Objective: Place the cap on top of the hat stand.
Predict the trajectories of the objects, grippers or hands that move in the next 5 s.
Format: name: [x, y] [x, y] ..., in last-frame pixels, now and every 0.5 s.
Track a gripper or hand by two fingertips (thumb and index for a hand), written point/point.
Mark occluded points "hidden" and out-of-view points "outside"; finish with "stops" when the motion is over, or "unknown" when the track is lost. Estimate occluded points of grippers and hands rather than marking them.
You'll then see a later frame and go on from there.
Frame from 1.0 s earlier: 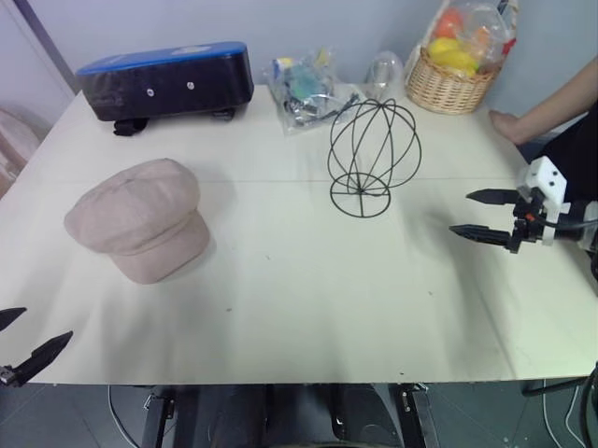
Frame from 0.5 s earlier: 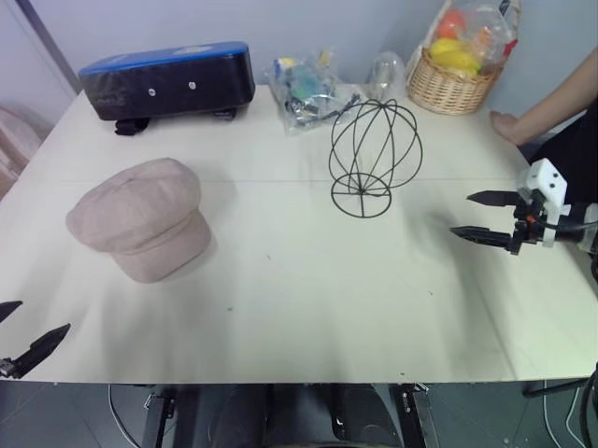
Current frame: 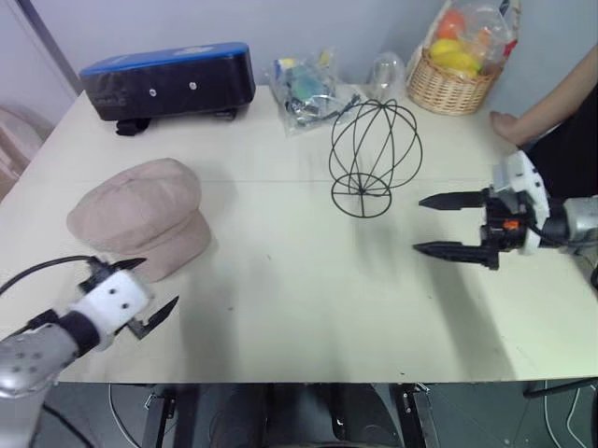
beige cap: [141, 218] [148, 215] [145, 207] [224, 23] [391, 131] [386, 147] [380, 147] [375, 146] [372, 137] [369, 138] [370, 147]
left gripper: [147, 259]/[179, 296] [175, 224]/[184, 259] [168, 221]/[179, 238] [221, 51]/[219, 67] [372, 147]/[364, 157] [352, 161]/[348, 203] [266, 155]/[278, 194] [246, 144]/[263, 180] [241, 141]/[259, 174] [238, 139]/[256, 172] [236, 138]/[254, 172]
right gripper: [418, 203]/[412, 246] [384, 203]/[382, 256] [393, 188]/[386, 236] [437, 165]/[420, 210] [448, 184]/[424, 227] [435, 200]/[400, 238] [375, 172]/[350, 215] [349, 173]/[337, 203] [363, 162]/[367, 183] [380, 161]/[382, 188] [387, 170]/[377, 203]
human hand: [491, 113]/[497, 130] [499, 117]/[503, 133] [502, 117]/[506, 133] [506, 118]/[510, 134] [502, 116]/[506, 133] [498, 115]/[503, 132] [491, 116]/[496, 132] stops

